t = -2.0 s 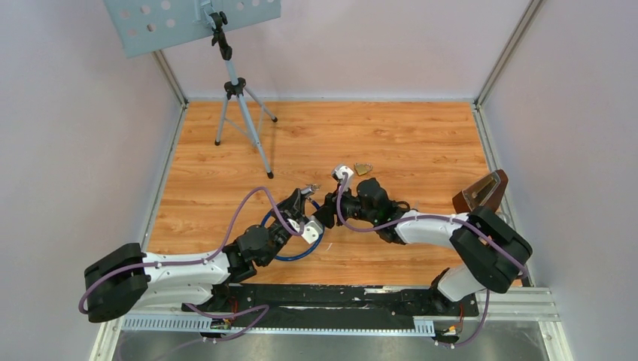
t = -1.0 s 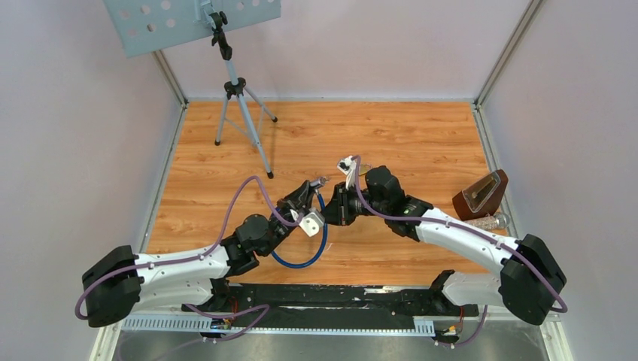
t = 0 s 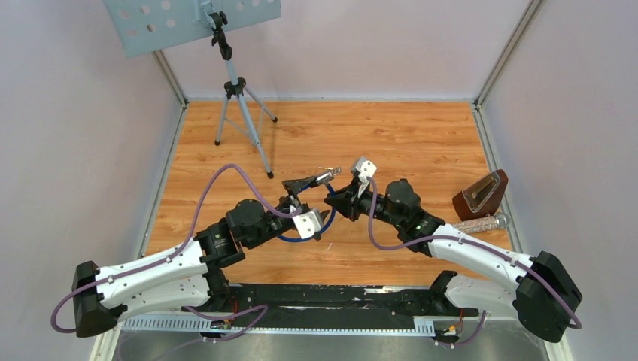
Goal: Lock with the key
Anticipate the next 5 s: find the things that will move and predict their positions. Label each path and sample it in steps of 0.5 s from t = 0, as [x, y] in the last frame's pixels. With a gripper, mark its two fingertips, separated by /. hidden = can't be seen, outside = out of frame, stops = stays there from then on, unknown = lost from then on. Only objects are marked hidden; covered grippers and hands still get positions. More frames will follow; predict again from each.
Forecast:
small silver keys: [334, 171] [336, 174] [336, 177] [333, 177] [331, 179] [333, 190] [332, 198] [330, 200] stops
robot's left gripper: [316, 179]/[329, 209] [309, 166]/[331, 195] [308, 172]/[333, 196] [314, 181]/[331, 197] [326, 187]/[335, 197] [325, 195]/[333, 207] [325, 201]/[331, 214] stops
robot's right gripper: [325, 198]/[326, 196] [326, 199]/[327, 197] [324, 198]/[326, 196] [323, 197]/[324, 194] [322, 199]/[323, 196] [322, 207]/[324, 204] [321, 221]/[330, 204] [334, 215]/[345, 200] [323, 195]/[330, 193] [327, 200]/[331, 199] [331, 203]/[332, 202]

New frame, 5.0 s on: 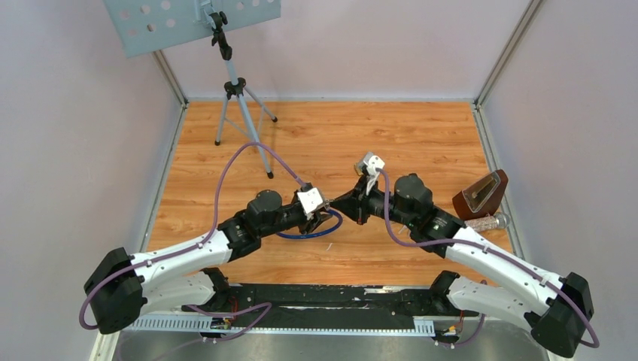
blue cable lock: [309, 220] [309, 221] [310, 221] [303, 211] [297, 200] [303, 210] [303, 219] [296, 221] stops
small silver keys: [330, 204] [335, 206] [340, 203] [353, 182] [366, 161] [359, 175] [340, 205] [315, 220] [295, 228] stops
robot's left gripper: [325, 202]/[331, 215] [328, 206]/[333, 219] [329, 207]/[334, 221] [325, 207]/[331, 220] [319, 169]/[330, 178] [317, 176]/[328, 176] [292, 185]/[311, 181] [253, 190]/[280, 183] [237, 187]/[267, 179] [214, 188]/[246, 182] [186, 196]/[220, 190]
robot's right gripper: [331, 203]/[332, 202] [333, 207]/[333, 206] [340, 203]/[340, 201] [352, 183]/[352, 182] [370, 160]/[370, 159] [364, 169]/[365, 169] [342, 202]/[343, 202] [308, 216]/[309, 216] [292, 215]/[308, 212] [347, 179]/[378, 180] [469, 181]/[488, 186]

